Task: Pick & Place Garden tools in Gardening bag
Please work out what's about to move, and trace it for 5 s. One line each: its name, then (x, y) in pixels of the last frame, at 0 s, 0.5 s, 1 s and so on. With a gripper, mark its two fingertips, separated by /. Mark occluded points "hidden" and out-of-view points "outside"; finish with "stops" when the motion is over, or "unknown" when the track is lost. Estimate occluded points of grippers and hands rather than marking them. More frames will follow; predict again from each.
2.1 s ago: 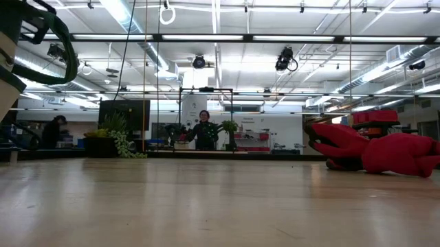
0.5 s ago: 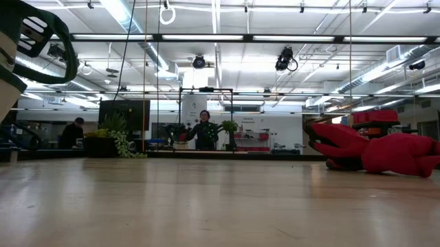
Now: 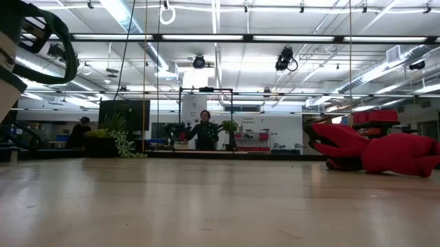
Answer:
robot's right gripper: outside outside outside outside outside outside outside outside outside outside (309, 6)/(309, 9)

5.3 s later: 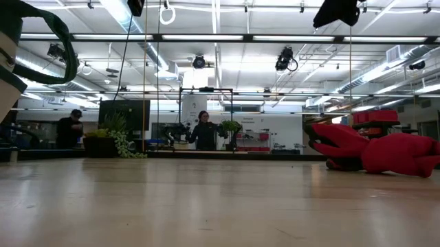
robot's right gripper: (314, 23)/(314, 27) (326, 51)/(329, 56) (320, 68)/(328, 74) (319, 69)/(330, 77) (330, 98)/(345, 103) (320, 107)/(336, 111) (315, 132)/(330, 133) (316, 140)/(328, 140) (314, 146)/(324, 146) (317, 146)/(322, 146) (319, 146)/(320, 146)

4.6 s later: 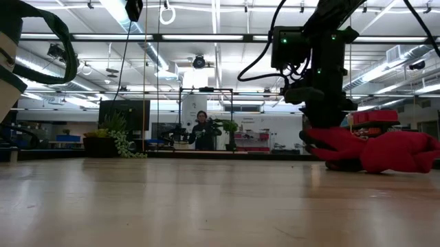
red and black gardening gloves: (372, 150) (372, 150) (355, 144) (298, 103) (267, 62) (247, 33) (238, 7) (242, 0) stops
robot's right gripper: (317, 146)/(321, 146) (319, 146)/(320, 146) (308, 134)/(308, 134) (270, 89)/(271, 90) (247, 48)/(247, 48) (232, 13)/(232, 14) outside outside outside outside outside

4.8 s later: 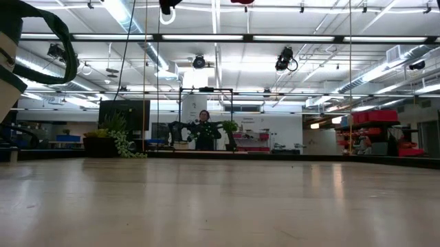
red and black gardening gloves: (242, 0) (242, 0) (231, 0) (221, 0) (222, 0) (221, 0) (221, 0) (220, 0) (218, 0) (214, 0) (201, 0)

